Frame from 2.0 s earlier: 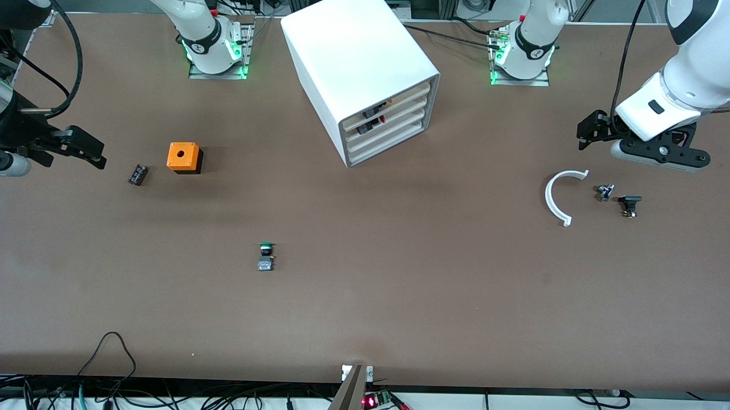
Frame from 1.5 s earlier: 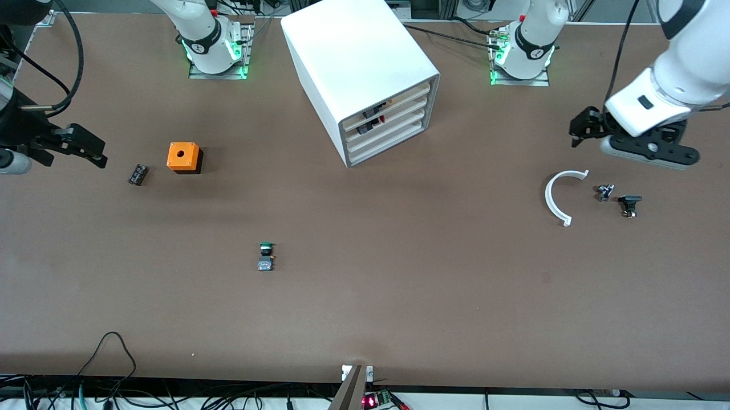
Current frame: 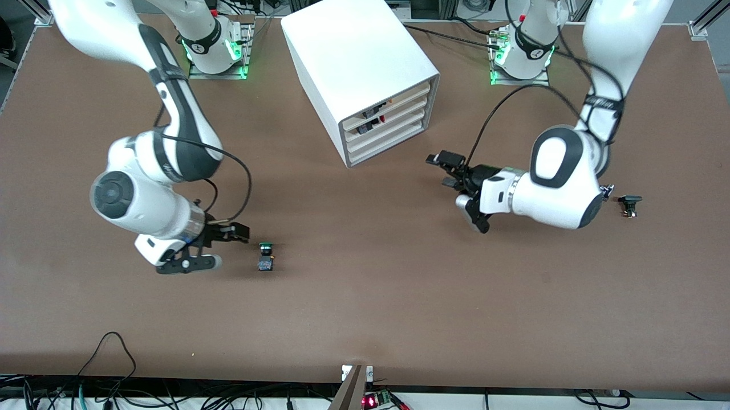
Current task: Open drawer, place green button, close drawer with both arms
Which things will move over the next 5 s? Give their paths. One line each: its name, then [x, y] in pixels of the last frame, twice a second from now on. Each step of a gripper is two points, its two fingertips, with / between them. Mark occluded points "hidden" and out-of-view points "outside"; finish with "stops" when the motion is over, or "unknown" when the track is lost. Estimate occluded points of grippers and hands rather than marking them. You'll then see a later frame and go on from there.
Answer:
green push button: [266, 256] [266, 256] [266, 256] [266, 256] [266, 256] [260, 255] [263, 247] [292, 226] [322, 205] [355, 188] [391, 176]
white drawer: [368, 105] [368, 105] [368, 105] [368, 105] [368, 105] [368, 105] [371, 108] [379, 120] [387, 131] [394, 143] [400, 154]
robot's left gripper: [427, 160]/[441, 180] [415, 157]/[422, 175] [406, 137]/[411, 153] [407, 126]/[410, 142] [405, 126]/[406, 131] [400, 124]/[401, 131] [392, 120]/[393, 126] [394, 125]/[394, 127] [410, 150]/[411, 152] [420, 167]/[420, 168] [426, 179]/[427, 182]
robot's right gripper: [211, 244]/[244, 240] [237, 260]/[268, 256] [248, 266]/[277, 263] [259, 266]/[276, 264] [260, 268]/[273, 266] [254, 267]/[268, 266] [241, 257]/[255, 258] [246, 238]/[261, 242] [296, 215]/[309, 223] [347, 190]/[358, 202] [386, 176]/[395, 188]

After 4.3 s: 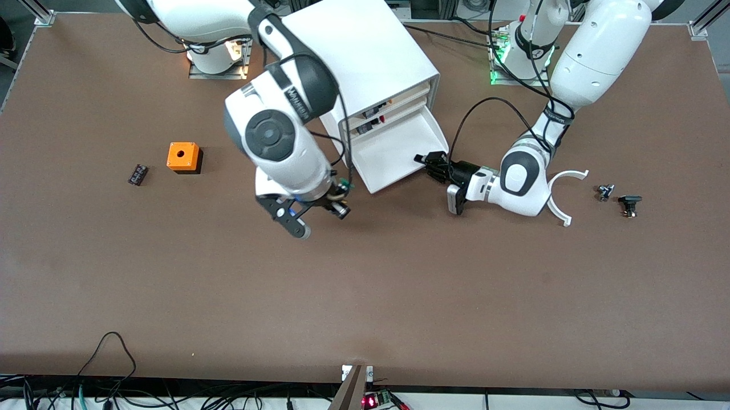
green push button: [339, 194] [376, 181] [404, 173] [407, 177] stops
white drawer: [391, 138] [397, 149] stops
robot's left gripper: [414, 158]/[415, 160] [426, 177]/[426, 178] [428, 185]/[432, 194] [452, 185]/[465, 200] [473, 190]/[495, 202] [489, 194]/[513, 208] [507, 201]/[536, 216] [484, 221]/[519, 224] [438, 234]/[468, 224] [420, 223]/[448, 212] [406, 203]/[433, 192]
robot's right gripper: [325, 201]/[336, 211] [375, 180]/[384, 192] [396, 175]/[404, 187] [399, 176]/[406, 186] [400, 179]/[406, 190] [396, 176]/[408, 198] [359, 201]/[376, 229] [278, 221]/[305, 246] [174, 236]/[206, 255] [116, 218]/[153, 230] [73, 177]/[118, 183]

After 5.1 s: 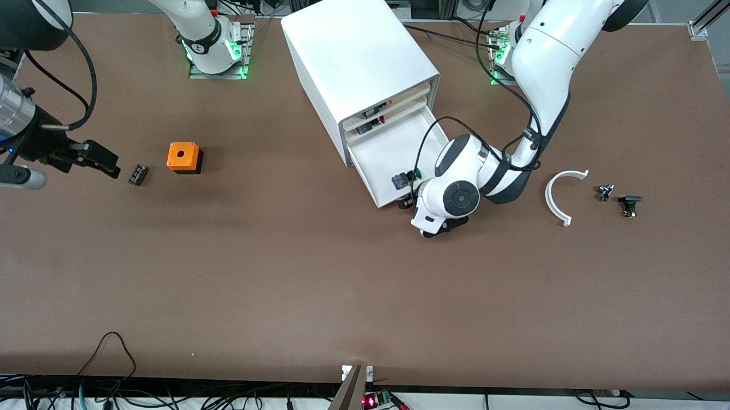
green push button: [406, 179] [395, 161] [386, 146] [380, 137] [378, 132] [376, 131] hidden hidden hidden hidden hidden
white drawer: [398, 151] [387, 134] [378, 120] [372, 111] [370, 107] stops
robot's left gripper: [405, 199]/[432, 188] [393, 181]/[420, 171] [383, 166]/[410, 156] [378, 155]/[405, 145] [376, 148]/[403, 140] [375, 146]/[402, 137] [373, 144]/[400, 136] [384, 162]/[412, 153] [422, 186]/[456, 183] [483, 202]/[521, 209] [530, 179]/[574, 188]
robot's right gripper: [71, 170]/[115, 175] [73, 151]/[116, 155] [69, 148]/[114, 152] [66, 148]/[114, 148] [64, 149]/[112, 150] [65, 148]/[112, 151] stops

